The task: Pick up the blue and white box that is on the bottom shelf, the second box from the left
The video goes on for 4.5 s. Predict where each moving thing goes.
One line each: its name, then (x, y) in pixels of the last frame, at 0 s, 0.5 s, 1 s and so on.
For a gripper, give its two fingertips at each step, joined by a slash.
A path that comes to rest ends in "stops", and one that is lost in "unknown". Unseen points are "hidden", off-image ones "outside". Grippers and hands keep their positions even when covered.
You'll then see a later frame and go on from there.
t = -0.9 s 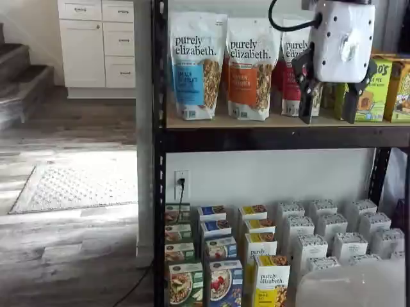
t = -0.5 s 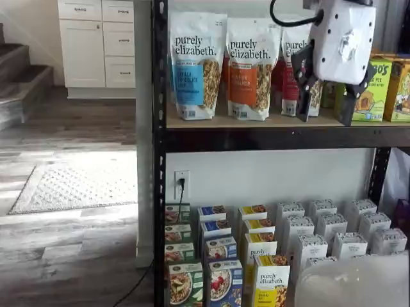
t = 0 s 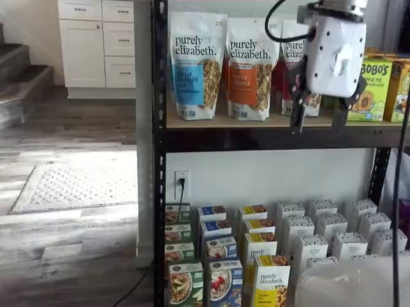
white gripper with black fingers: (296, 133)/(337, 136) (280, 160)/(319, 161) (266, 186)/(303, 186) (252, 212)/(287, 211) (241, 234)/(274, 233) (233, 247)/(267, 245) (231, 253)/(263, 251) (229, 259)/(260, 257) (227, 266)/(257, 263) (225, 269)/(255, 266)

